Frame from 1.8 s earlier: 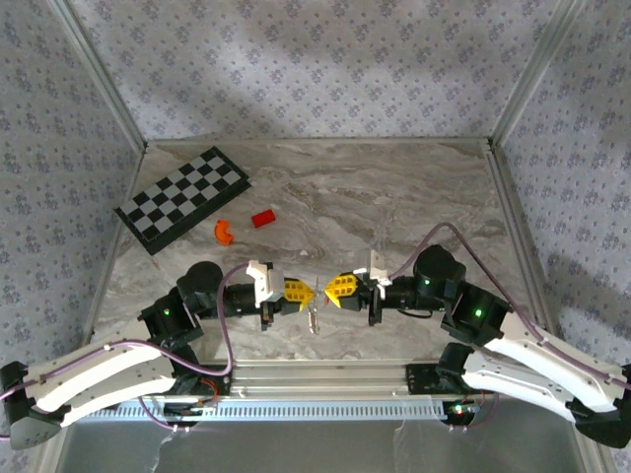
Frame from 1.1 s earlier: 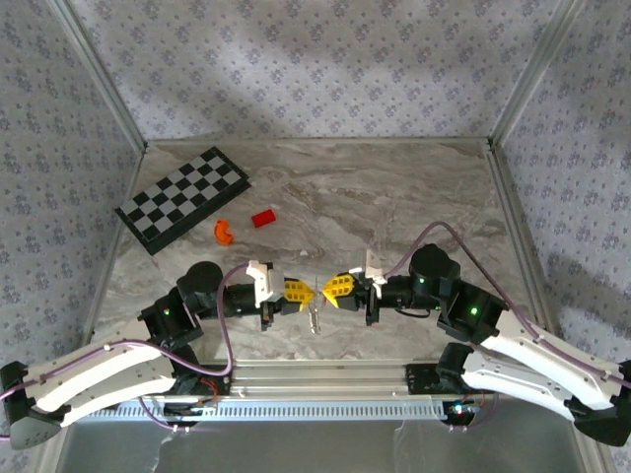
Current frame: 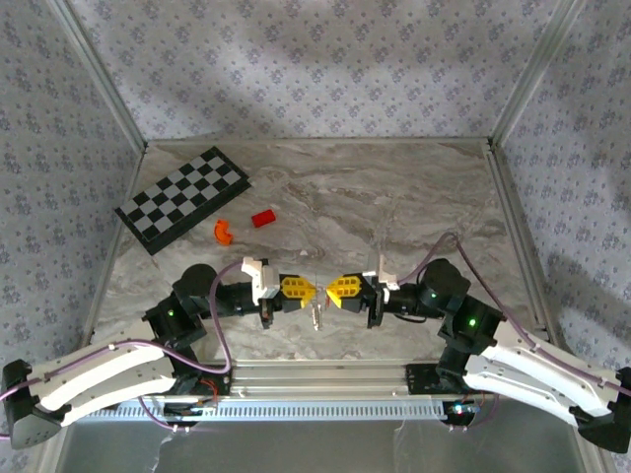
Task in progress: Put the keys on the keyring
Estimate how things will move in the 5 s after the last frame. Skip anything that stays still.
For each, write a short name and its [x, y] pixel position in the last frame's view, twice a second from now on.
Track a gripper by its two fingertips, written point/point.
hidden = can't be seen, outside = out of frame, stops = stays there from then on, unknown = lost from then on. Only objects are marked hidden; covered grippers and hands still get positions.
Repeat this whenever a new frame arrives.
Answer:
metal keyring with chain: [317, 305] [318, 304] [318, 305] [318, 305] [319, 306] [320, 311] [321, 314] stops
red-headed key: [326, 299] [328, 297] [328, 297] [327, 298] [326, 298] [327, 303] [328, 306] [328, 309] stops
robot's left gripper: [315, 288]/[315, 288] [316, 288]/[316, 288] [316, 288]/[316, 288] [316, 289]/[316, 289] [317, 290]/[317, 290] [320, 294]/[320, 294] [320, 299]/[320, 299] stops
robot's right gripper: [328, 290]/[328, 290] [330, 287]/[330, 287] [329, 287]/[329, 287] [328, 287]/[328, 287] [326, 290]/[326, 289] [325, 294]/[325, 294] [324, 299]/[324, 298] [324, 302]/[324, 302] stops

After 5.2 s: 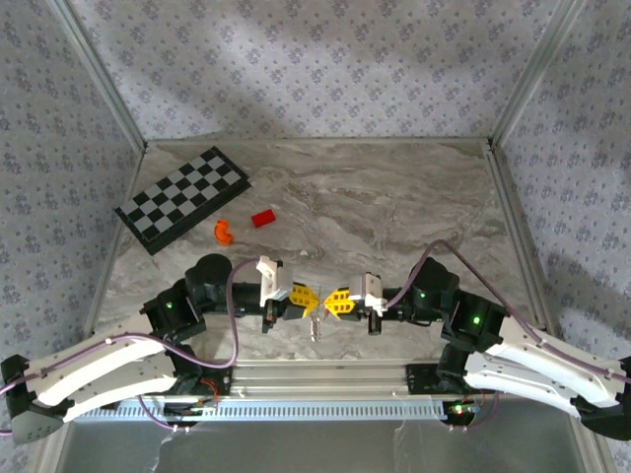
metal keyring with chain: [317, 316] [317, 312] [319, 312] [322, 314] [321, 313] [320, 312] [318, 312] [318, 306] [322, 305] [329, 321] [323, 313]
robot's left gripper: [318, 300]/[318, 300] [318, 293]/[318, 293] [319, 296]/[319, 296] [321, 296]/[321, 296] [321, 295]/[321, 295] [322, 284]/[323, 291] [319, 294]/[319, 294] [320, 288]/[320, 288] [324, 292]/[324, 292] [325, 298]/[325, 298] [325, 298]/[325, 298]
robot's right gripper: [326, 305]/[326, 304] [339, 301]/[342, 285] [333, 295]/[336, 279] [328, 301]/[330, 286] [325, 297]/[325, 294] [326, 293]/[326, 292] [324, 298]/[324, 297] [321, 298]/[323, 289] [325, 297]/[326, 291] [331, 301]/[333, 288] [328, 300]/[329, 298]

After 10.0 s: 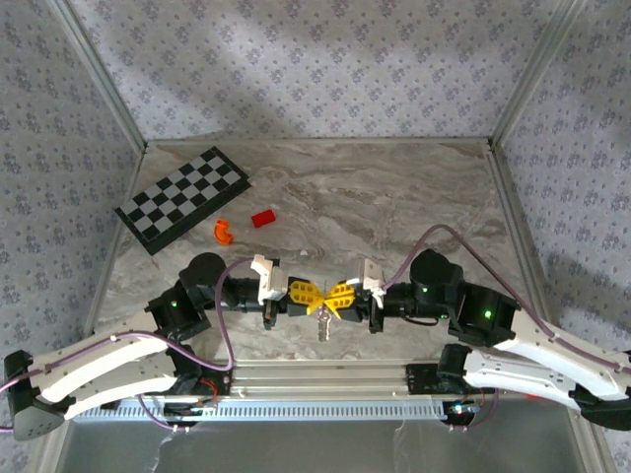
red-headed key: [326, 308] [330, 308] [326, 311] [328, 311] [332, 309] [333, 309] [333, 308] [331, 306] [334, 306] [339, 307] [338, 310]
robot's right gripper: [326, 301]/[326, 298] [330, 301]/[330, 300] [328, 305]/[328, 305] [328, 306]/[329, 300] [335, 303]/[337, 296] [335, 305]/[337, 294] [336, 300]/[336, 300] [333, 302]/[333, 302] [335, 306]/[337, 294] [342, 304]/[345, 292] [336, 308]/[338, 296]

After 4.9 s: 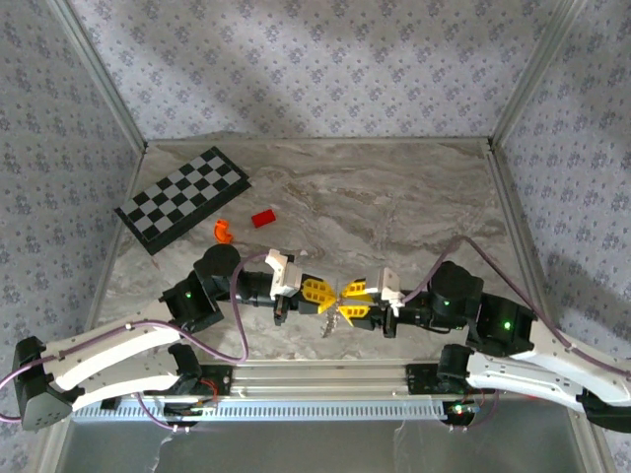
metal keyring with chain: [331, 316] [330, 315] [325, 316] [326, 314] [330, 317] [336, 319] [335, 317] [329, 319] [335, 317] [317, 318] [330, 322]
red-headed key: [338, 309] [337, 310] [332, 313] [333, 310] [335, 308] [336, 312] [338, 313] [339, 313] [337, 311] [334, 313] [339, 325]
robot's right gripper: [337, 308]/[339, 296] [337, 302]/[337, 302] [336, 303]/[336, 302] [333, 304]/[334, 302] [337, 300]/[337, 299] [336, 300]/[336, 299] [348, 306]/[351, 288] [342, 306]/[344, 293] [340, 305]/[340, 302] [336, 307]/[336, 306] [335, 312]/[336, 301]

